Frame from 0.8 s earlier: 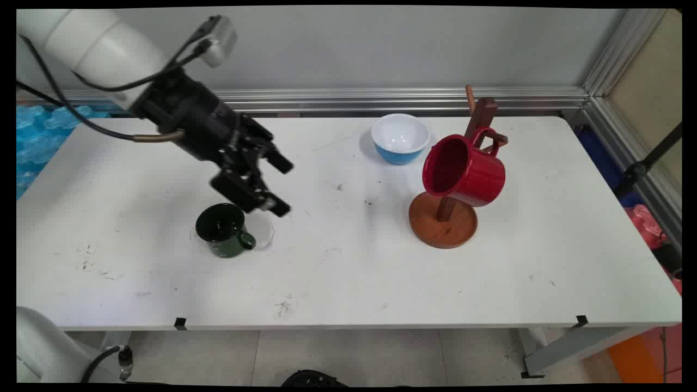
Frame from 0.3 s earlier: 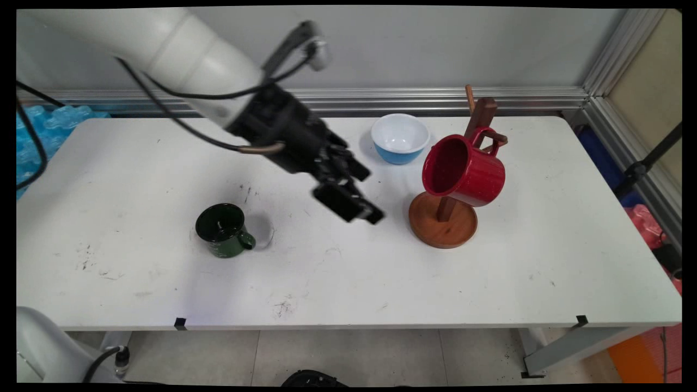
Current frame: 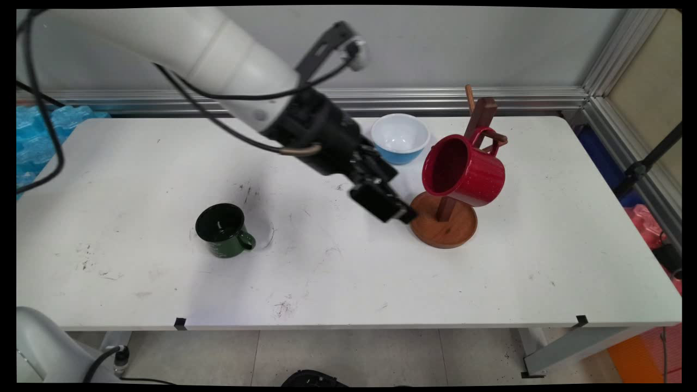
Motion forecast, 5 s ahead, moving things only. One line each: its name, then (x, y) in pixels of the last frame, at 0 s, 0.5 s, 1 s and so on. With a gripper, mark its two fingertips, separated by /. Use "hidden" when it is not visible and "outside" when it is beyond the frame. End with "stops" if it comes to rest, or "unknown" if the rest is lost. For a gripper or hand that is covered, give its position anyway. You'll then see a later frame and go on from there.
red mug: (465, 169) (465, 169) (465, 169) (467, 171) (465, 169) (469, 169) (479, 172) (493, 181) (474, 186) (402, 169) (330, 153)
robot gripper: (413, 218)/(393, 175) (469, 218)/(445, 180) (494, 216)/(466, 180) (483, 204)/(475, 193) (474, 195)/(470, 189) (478, 196)/(474, 190) (488, 199)/(484, 192) (505, 209)/(500, 201) (484, 216)/(479, 208) (404, 196)/(402, 189) (323, 176)/(325, 170)

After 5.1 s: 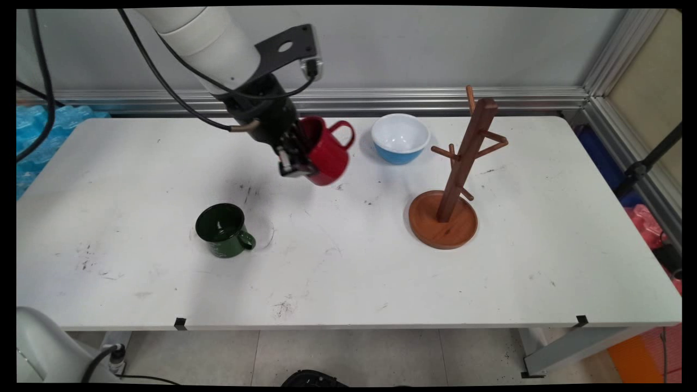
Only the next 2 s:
red mug: (320, 150) (289, 148) (271, 162) (264, 175) (264, 180)
robot gripper: (313, 173)/(315, 168) (277, 169)/(280, 163) (256, 180)/(259, 175) (248, 191)/(251, 186) (248, 195)/(251, 190)

